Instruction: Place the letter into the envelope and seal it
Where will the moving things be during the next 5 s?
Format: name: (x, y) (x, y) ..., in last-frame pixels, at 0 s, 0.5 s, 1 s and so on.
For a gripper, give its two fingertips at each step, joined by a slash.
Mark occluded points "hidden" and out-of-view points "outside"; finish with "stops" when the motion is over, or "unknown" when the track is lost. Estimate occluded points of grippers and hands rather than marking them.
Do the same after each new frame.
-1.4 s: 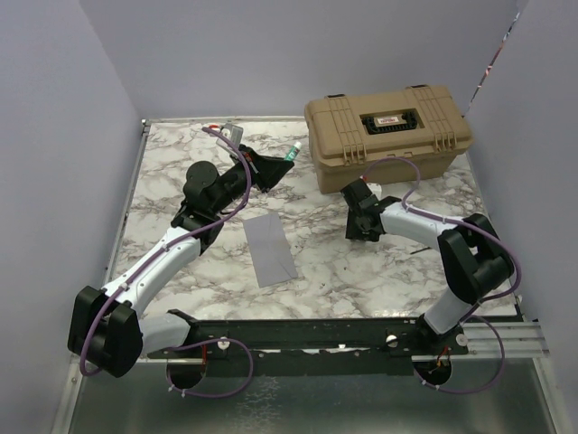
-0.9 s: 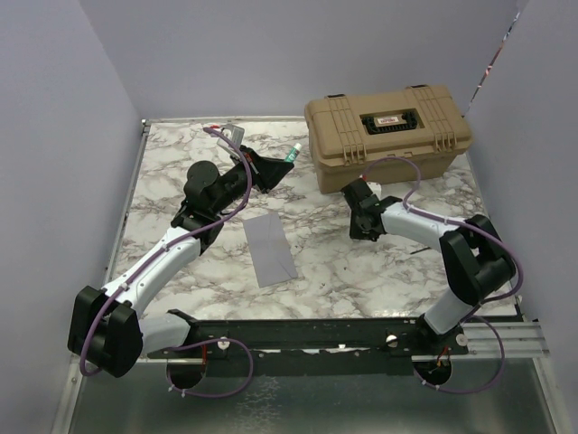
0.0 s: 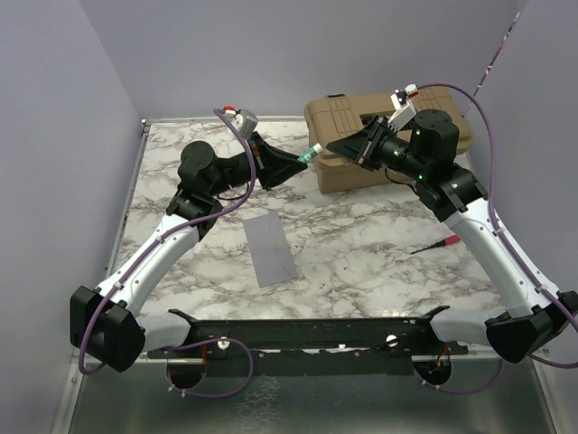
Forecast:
green and white glue stick: (310, 154) (310, 155) (308, 156) (307, 156) (307, 159) (307, 165) (308, 176) (311, 183) (313, 186) (315, 189) (321, 202)
robot's left gripper: (305, 161)/(305, 162) (305, 163)/(306, 164) (303, 165)/(304, 166) (303, 163)/(303, 164) (304, 167)/(304, 168) (304, 173)/(304, 174) (306, 184)/(306, 186) (307, 189)/(307, 190) (311, 191)/(311, 192) (313, 196)/(313, 197) (319, 178)/(322, 201)
robot's right gripper: (330, 147)/(332, 148) (324, 143)/(325, 144) (326, 146)/(328, 147) (325, 151)/(326, 152) (321, 150)/(322, 151) (318, 157)/(320, 158) (319, 176)/(319, 176) (319, 184)/(320, 184) (320, 186)/(321, 187) (321, 191)/(322, 192) (320, 200)/(322, 201)

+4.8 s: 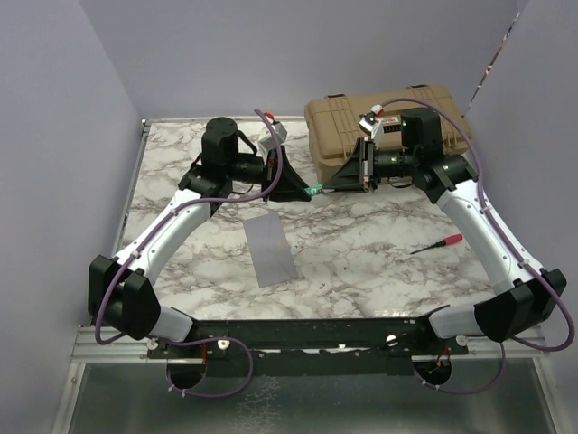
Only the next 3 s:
green and white glue stick: (317, 190) (330, 217) (356, 223) (355, 207) (356, 193) stops
robot's left gripper: (314, 194)/(314, 196) (296, 169)/(308, 192) (280, 161)/(302, 174) (273, 166)/(297, 169) (258, 176)/(285, 173) (203, 174)/(235, 163) (152, 180)/(188, 165)
robot's right gripper: (322, 188)/(323, 189) (341, 213)/(342, 214) (362, 223)/(363, 225) (362, 197)/(367, 209) (379, 194)/(388, 206) (413, 175)/(430, 189) (437, 176)/(464, 192)

